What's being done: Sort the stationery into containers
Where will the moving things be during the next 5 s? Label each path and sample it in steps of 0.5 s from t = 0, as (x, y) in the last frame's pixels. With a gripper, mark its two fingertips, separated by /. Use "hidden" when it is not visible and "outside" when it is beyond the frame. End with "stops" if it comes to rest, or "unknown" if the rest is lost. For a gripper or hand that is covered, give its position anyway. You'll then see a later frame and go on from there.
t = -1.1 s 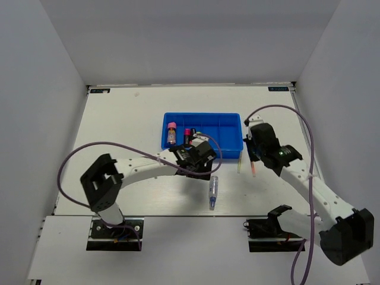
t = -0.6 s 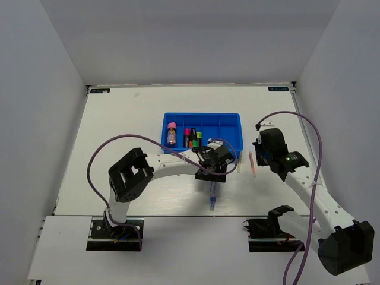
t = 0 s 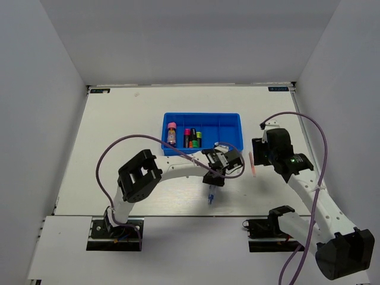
clear glue bottle with blue tip: (213, 188) (214, 140) (212, 130) (213, 136) stops
thin pink pen: (252, 164) (252, 164) (252, 164) (252, 164) (252, 164) (252, 164) (253, 164) (255, 163) (248, 138) (235, 124) (234, 124)
robot's left gripper: (211, 183)/(217, 184) (221, 129)/(229, 129) (210, 121)/(217, 121) (208, 126)/(218, 125) (206, 132)/(206, 132) (169, 168)/(185, 173) (161, 176)/(177, 180) (164, 180)/(180, 185) (164, 181)/(181, 186) (169, 182)/(185, 188) (180, 177)/(196, 183)
robot's right gripper: (256, 156)/(269, 155) (260, 156)/(265, 155) (259, 157)/(265, 155) (257, 157)/(266, 156) (260, 159)/(260, 159) (253, 168)/(258, 167) (250, 166)/(255, 166) (255, 164)/(255, 164) (250, 142)/(250, 142) (233, 122)/(233, 122) (230, 124)/(236, 125)

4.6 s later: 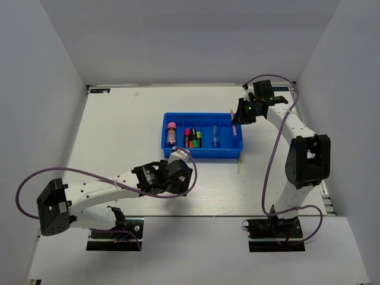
thin pink pen: (233, 122) (234, 124) (227, 136) (226, 138) (226, 138) (226, 138) (226, 138) (226, 138) (224, 138) (224, 138) hidden
robot's left gripper: (170, 182)/(186, 187) (183, 176)/(199, 182) (194, 173)/(209, 180) (218, 170)/(220, 171) (230, 169)/(242, 173) (232, 166)/(242, 169) (233, 164)/(241, 166) (237, 167)/(239, 167) (232, 176)/(234, 177) (239, 173)/(241, 174) (227, 132)/(229, 133)
robot's right gripper: (233, 123)/(234, 123) (230, 124)/(236, 125) (230, 125)/(237, 126) (249, 130)/(251, 130) (272, 154)/(275, 154) (274, 153)/(277, 153) (275, 153)/(278, 153) stops

